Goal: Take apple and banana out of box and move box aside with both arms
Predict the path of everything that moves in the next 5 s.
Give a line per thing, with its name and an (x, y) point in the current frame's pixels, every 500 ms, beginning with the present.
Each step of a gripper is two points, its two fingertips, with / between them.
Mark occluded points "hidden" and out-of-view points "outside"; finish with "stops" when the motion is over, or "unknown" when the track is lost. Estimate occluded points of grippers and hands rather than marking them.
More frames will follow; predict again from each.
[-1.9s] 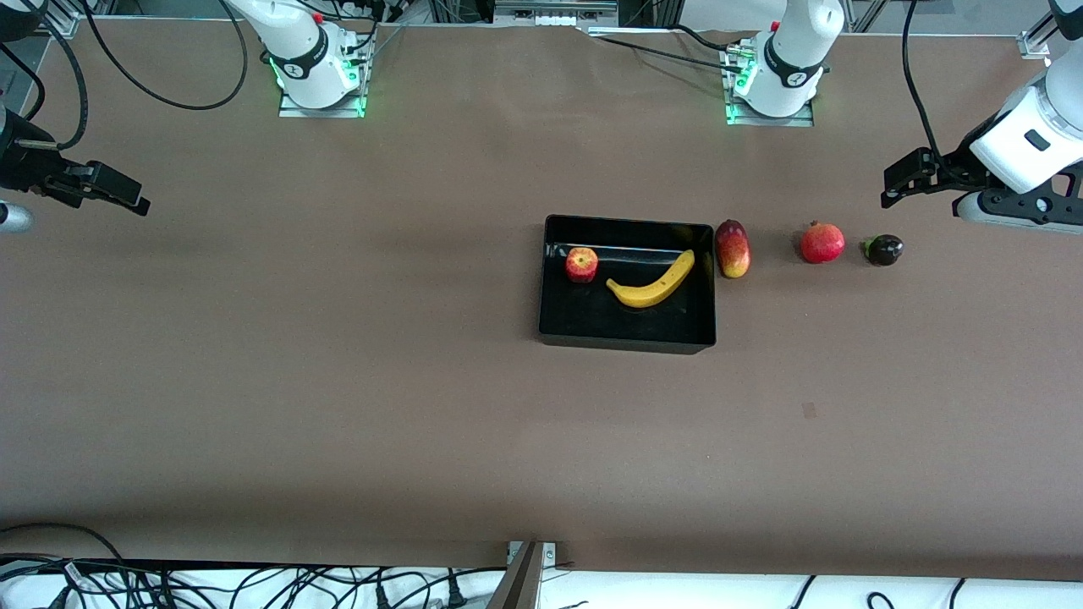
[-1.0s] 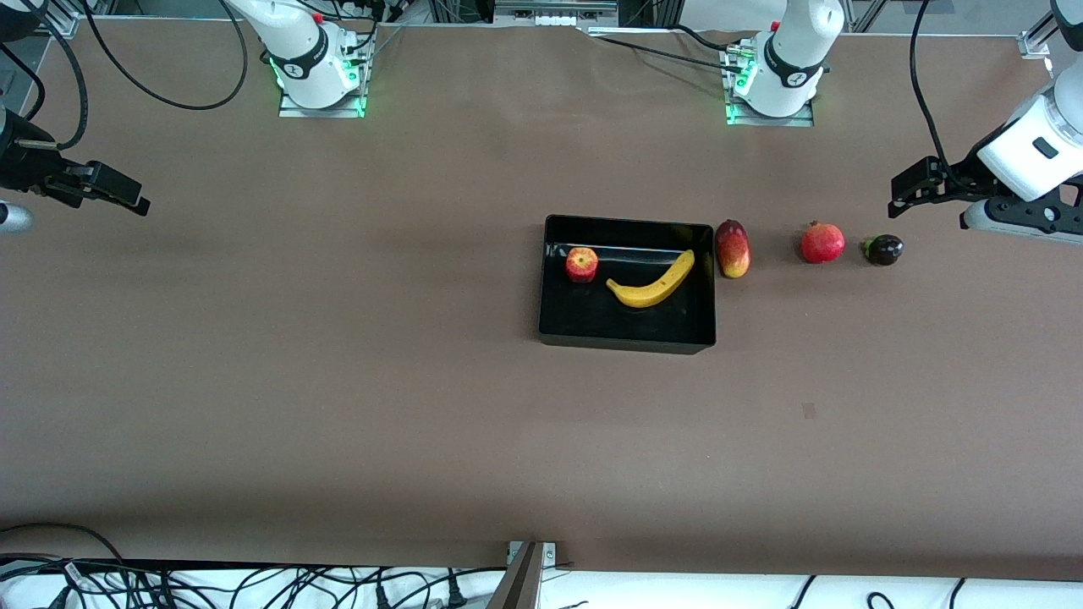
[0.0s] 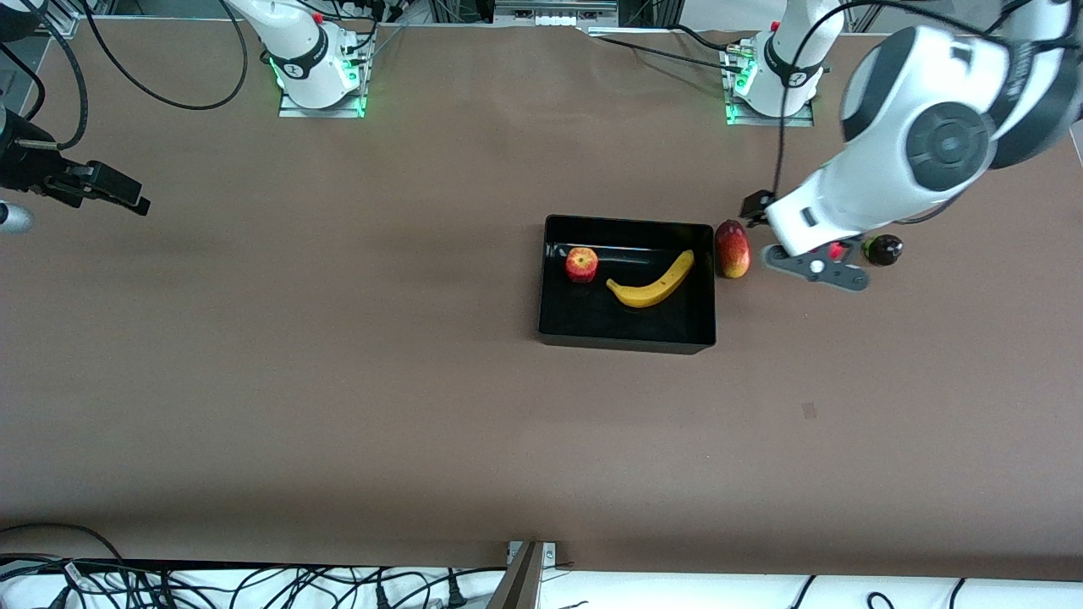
small red-yellow apple: (580, 264) (580, 264) hidden hidden hidden hidden (641, 254) (719, 262) (784, 296) (790, 313) (789, 315)
robot's left gripper: (755, 222)/(811, 238) (646, 250)/(696, 260) (571, 257)/(616, 263) (569, 268)/(612, 274) (564, 267)/(605, 273) (579, 274)/(602, 278) (615, 274)/(642, 278) (699, 278)/(726, 286) (764, 311)/(788, 324) (771, 322)/(792, 336) (767, 321)/(789, 335)

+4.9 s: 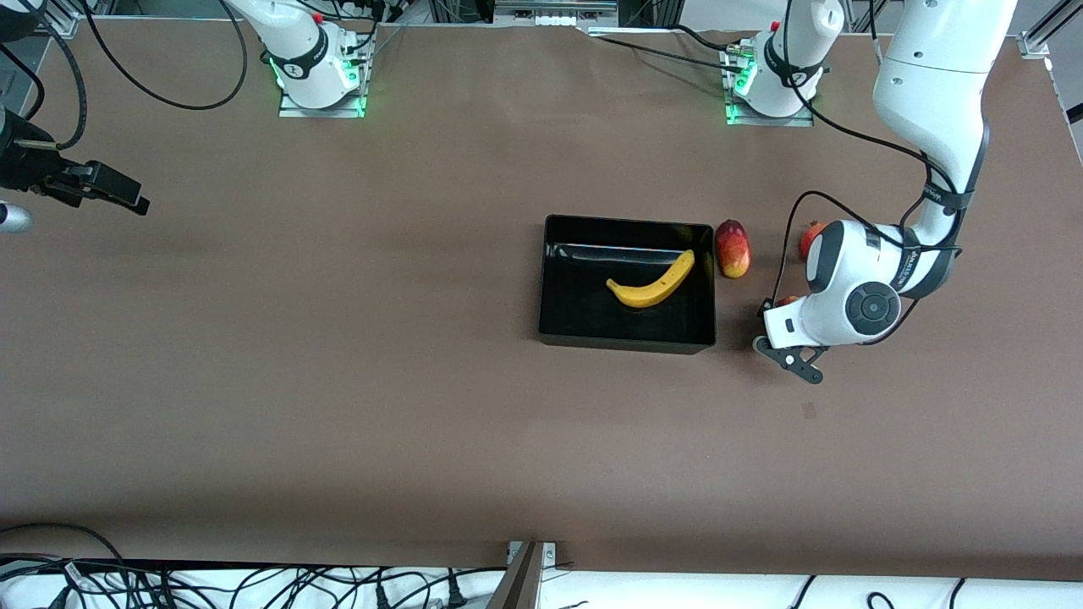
yellow banana: (653, 284) (653, 284) (653, 284) (653, 284) (653, 284) (653, 284) (652, 281) (653, 284) (671, 278) (720, 277) (776, 290)
robot's left gripper: (767, 321)/(789, 334) (765, 314)/(805, 338) (717, 266)/(760, 294) (658, 253)/(696, 279) (645, 261)/(680, 286) (641, 274)/(673, 301) (645, 281)/(666, 299) (654, 290)/(656, 292) (668, 275)/(670, 277) (726, 274)/(729, 276) (781, 292)/(783, 294)
robot's right gripper: (82, 201)/(143, 209) (82, 201)/(142, 209) (81, 201)/(142, 209) (81, 201)/(142, 209) (81, 201)/(142, 209) (81, 201)/(142, 209) (81, 201)/(142, 209) (81, 201)/(142, 209) (81, 201)/(142, 209) (82, 201)/(143, 209) (179, 220)/(239, 217)

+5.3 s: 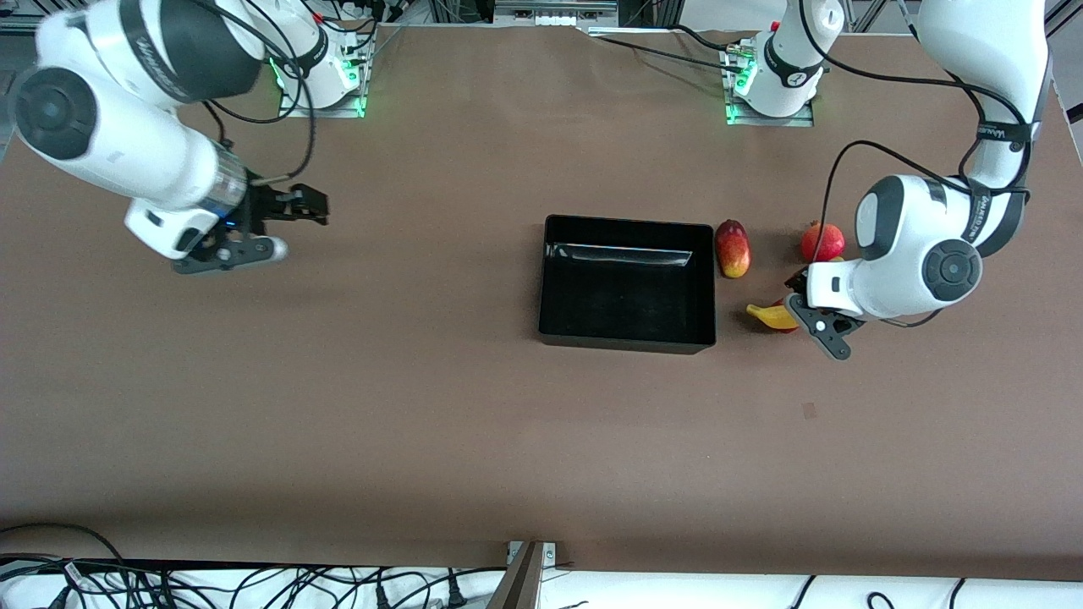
yellow banana: (795, 301) (816, 322) (828, 337) stops
black rectangular box: (628, 284) (628, 284) (628, 284) (619, 287) (592, 296) (566, 305) (464, 313) (342, 309) stops
robot's left gripper: (801, 305)/(803, 308) (822, 326)/(824, 329) (833, 345)/(836, 348) (828, 334)/(852, 358) (858, 341)/(907, 365) (897, 239)/(957, 263) (912, 185)/(978, 206) (909, 190)/(976, 211) (909, 192)/(976, 213) (907, 191)/(975, 212) (897, 192)/(966, 209)
robot's right gripper: (266, 230)/(323, 219) (349, 248)/(400, 242) (462, 249)/(512, 252) (533, 253)/(571, 257) (546, 261)/(550, 262) (506, 265)/(508, 265) (357, 282)/(359, 282) (260, 277)/(262, 277) (254, 279)/(256, 279) (255, 280)/(257, 280) (238, 281)/(271, 280)

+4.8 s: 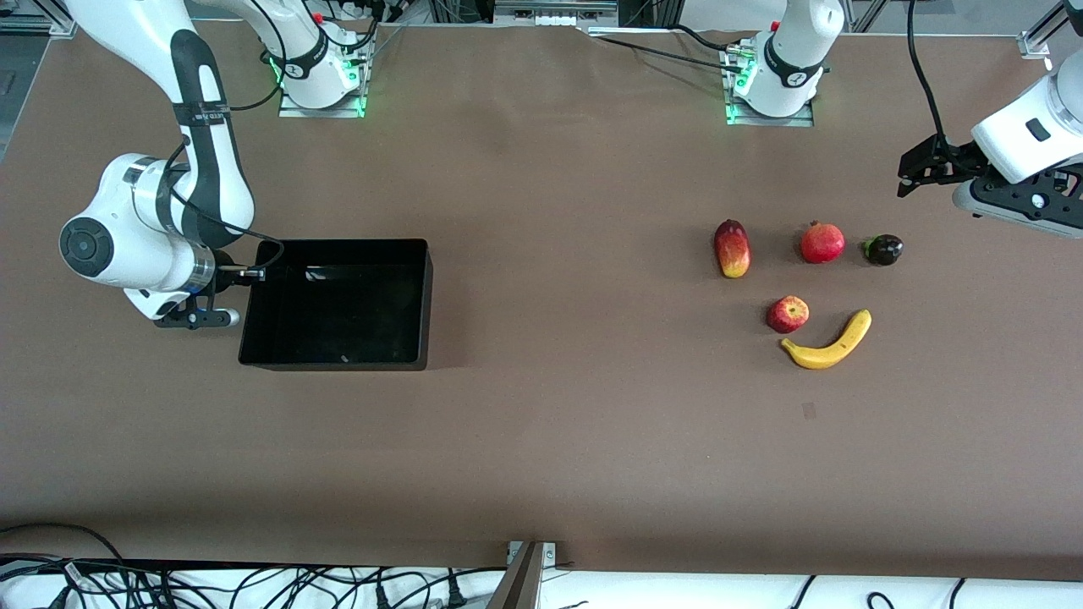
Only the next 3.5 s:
robot's right gripper: (246, 280)/(264, 280) (204, 276)/(255, 270) (94, 253)/(158, 242) (60, 244)/(126, 241) (73, 223)/(138, 221) (62, 213)/(129, 211) (37, 197)/(105, 199) (37, 197)/(104, 199)

